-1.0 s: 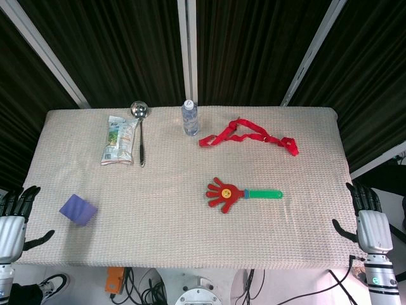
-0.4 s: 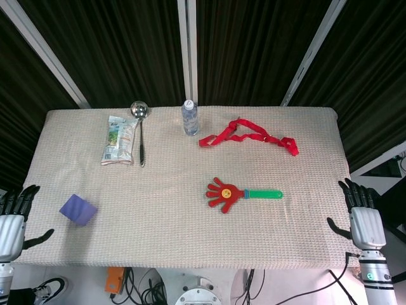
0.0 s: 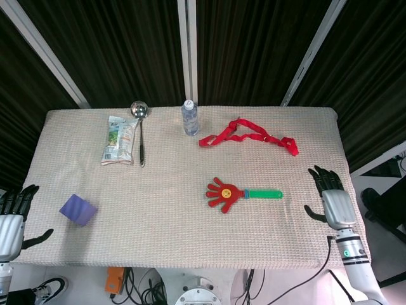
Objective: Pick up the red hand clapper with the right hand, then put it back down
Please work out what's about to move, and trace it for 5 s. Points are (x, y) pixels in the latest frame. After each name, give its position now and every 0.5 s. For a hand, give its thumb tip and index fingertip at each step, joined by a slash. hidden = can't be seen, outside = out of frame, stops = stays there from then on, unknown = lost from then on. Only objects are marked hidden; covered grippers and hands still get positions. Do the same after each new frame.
red hand clapper: (240, 194) (240, 194) (240, 194) (240, 194) (240, 194) (239, 193) (233, 192) (243, 173) (256, 165) (258, 179) (265, 169)
right robot hand: (304, 206)/(308, 169) (263, 200)/(257, 167) (247, 201)/(242, 176) (242, 201)/(238, 183) (241, 198)/(237, 186) (241, 197)/(237, 187) (234, 195)/(232, 186) (248, 184)/(250, 170) (261, 180)/(261, 166) (257, 183)/(255, 172) (265, 179)/(263, 166)

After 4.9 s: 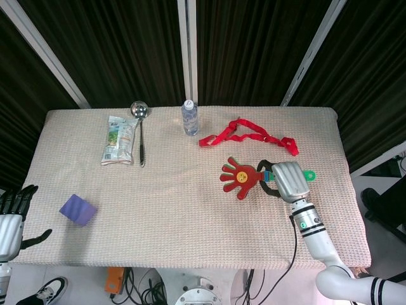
red hand clapper: (261, 177) (274, 149) (292, 144) (265, 172) (259, 168) (276, 153) (268, 163) (252, 176) (240, 181) (233, 191) (233, 193)
right robot hand: (260, 181)/(258, 171) (278, 172)/(279, 152) (280, 167)/(285, 152) (265, 177)/(263, 166) (264, 175)/(264, 161) (272, 170)/(275, 156) (264, 175)/(265, 163) (253, 181)/(251, 170) (242, 185)/(240, 172) (245, 195)/(244, 166) (290, 200)/(298, 161)

